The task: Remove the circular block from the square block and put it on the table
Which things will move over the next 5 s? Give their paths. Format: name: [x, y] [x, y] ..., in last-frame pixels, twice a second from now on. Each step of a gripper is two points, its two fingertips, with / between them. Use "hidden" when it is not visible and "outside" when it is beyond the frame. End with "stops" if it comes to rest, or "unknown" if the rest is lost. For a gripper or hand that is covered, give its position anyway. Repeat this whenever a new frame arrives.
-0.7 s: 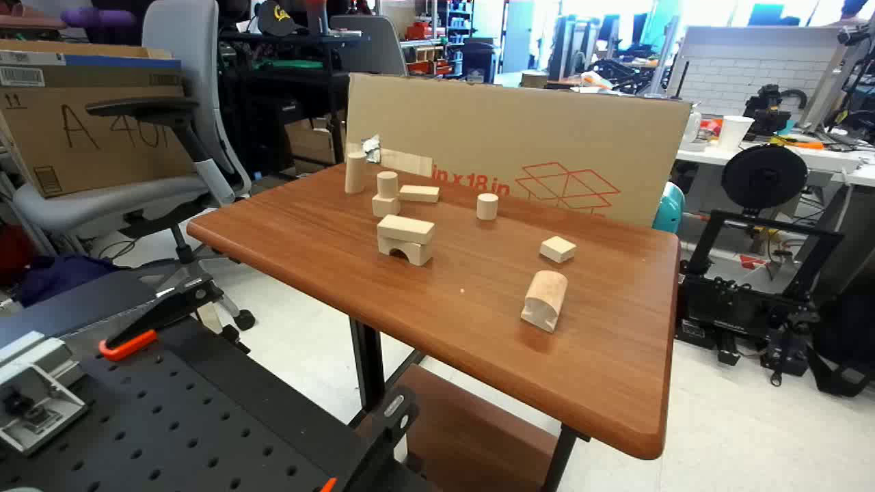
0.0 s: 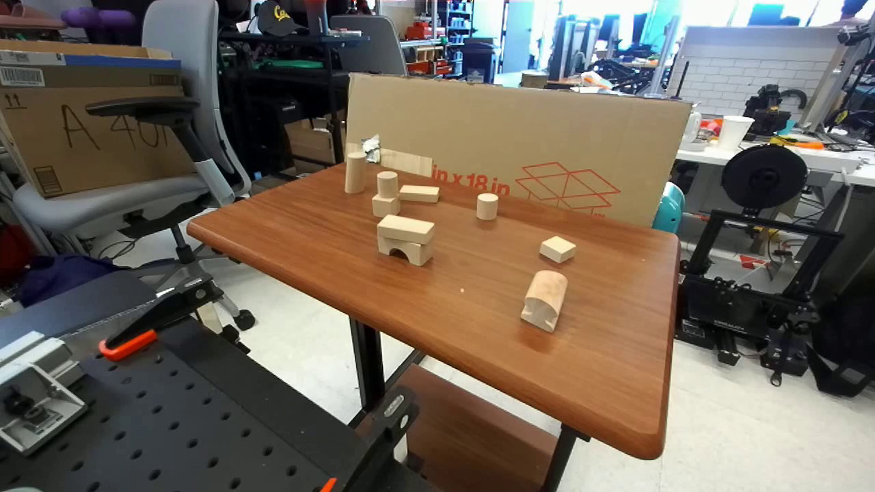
short wooden cylinder block: [387, 184] [387, 184] [387, 184] [387, 184] [387, 184] [387, 184] [387, 184] [386, 184] [386, 183] [421, 154] [477, 149]
gripper: outside outside [360, 12]/[298, 7] [386, 81]/[332, 73] [401, 124]/[350, 115] [410, 152]/[360, 144] [409, 172]/[359, 165] [401, 187]/[368, 181] [394, 184]/[377, 182] [427, 154]/[408, 152] [494, 147]/[472, 145]

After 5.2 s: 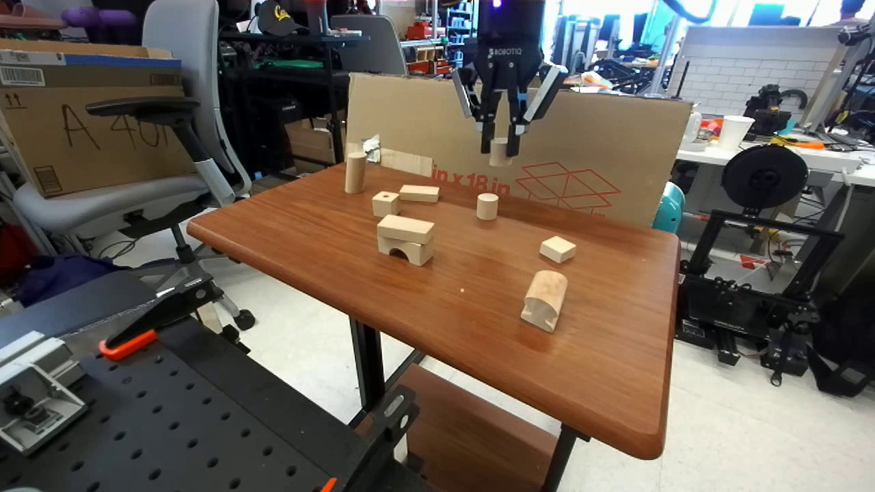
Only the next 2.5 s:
short wooden cylinder block: [500, 153] [511, 179] [522, 204] [526, 215] stops
gripper: [511, 157]/[489, 154] [537, 189]/[516, 186] [537, 217]/[517, 213] [542, 218]/[511, 212] [560, 159]/[503, 151] [556, 124]/[499, 116]

